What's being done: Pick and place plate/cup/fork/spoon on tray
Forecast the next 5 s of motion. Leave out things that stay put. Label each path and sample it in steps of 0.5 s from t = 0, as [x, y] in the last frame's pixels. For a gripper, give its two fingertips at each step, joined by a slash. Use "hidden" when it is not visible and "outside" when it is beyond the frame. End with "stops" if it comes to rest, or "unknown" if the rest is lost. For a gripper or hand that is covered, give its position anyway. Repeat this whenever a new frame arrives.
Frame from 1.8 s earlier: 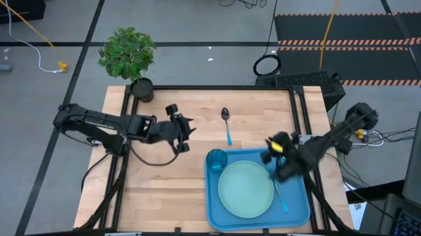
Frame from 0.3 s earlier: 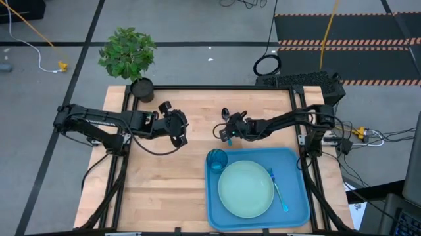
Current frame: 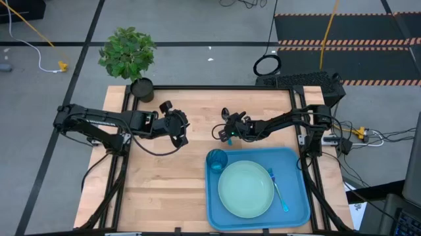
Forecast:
spoon with blue handle: [227, 125] [230, 125] [234, 126] [240, 125] [255, 145] [270, 166] [282, 181] [287, 184] stops
robot's left gripper: [186, 116]/[189, 123] [187, 117]/[190, 124] [187, 118]/[190, 125] [187, 122]/[190, 129] [188, 124]/[190, 132] [188, 126]/[191, 134] [188, 129]/[191, 137] stops
robot's right gripper: [223, 125]/[227, 123] [227, 125]/[228, 124] [231, 124]/[231, 124] [237, 124]/[237, 124] [256, 143]/[256, 143] [269, 167]/[269, 167] [285, 178]/[285, 178] [288, 183]/[288, 183] [286, 185]/[287, 185] stops

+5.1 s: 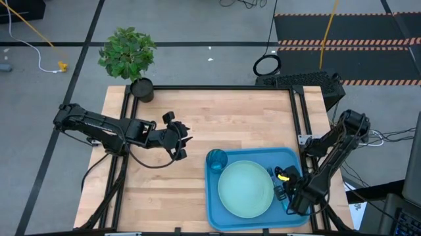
robot's left gripper: [190, 129]/[193, 137] [189, 127]/[191, 135] [184, 116]/[186, 124] [182, 121]/[183, 128] [183, 127]/[184, 134] [182, 129]/[183, 135] [182, 131]/[182, 132] [182, 131]/[182, 132] [181, 134]/[181, 134] [178, 134]/[178, 134] [177, 133]/[177, 133]
robot's right gripper: [284, 187]/[287, 186] [279, 170]/[282, 168] [266, 135]/[266, 135] [249, 134]/[249, 134] [248, 134]/[248, 134] [250, 132]/[250, 132] [252, 132]/[252, 132] [255, 133]/[255, 133] [260, 134]/[260, 134] [262, 132]/[262, 132] [263, 138]/[263, 138]

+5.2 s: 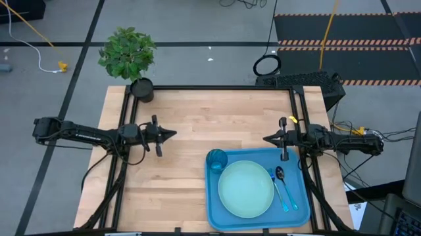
robot's left gripper: [177, 133]/[177, 133] [177, 136]/[177, 136] [176, 134]/[176, 134] [173, 135]/[173, 135] [172, 137]/[172, 138] [170, 140]/[170, 140] [164, 138]/[164, 138] stops

